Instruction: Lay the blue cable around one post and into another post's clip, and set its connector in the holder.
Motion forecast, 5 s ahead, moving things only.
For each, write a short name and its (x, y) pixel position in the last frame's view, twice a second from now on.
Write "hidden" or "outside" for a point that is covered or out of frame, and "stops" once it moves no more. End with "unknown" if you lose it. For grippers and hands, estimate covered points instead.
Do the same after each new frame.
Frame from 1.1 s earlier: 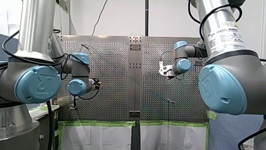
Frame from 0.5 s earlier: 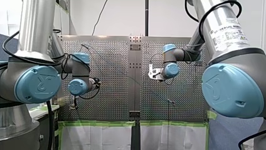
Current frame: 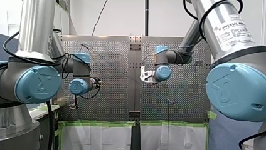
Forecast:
robot's left gripper: (98, 82) (98, 82) (97, 84) (93, 87) stops
robot's right gripper: (154, 80) (147, 83) (136, 85) (137, 87) stops

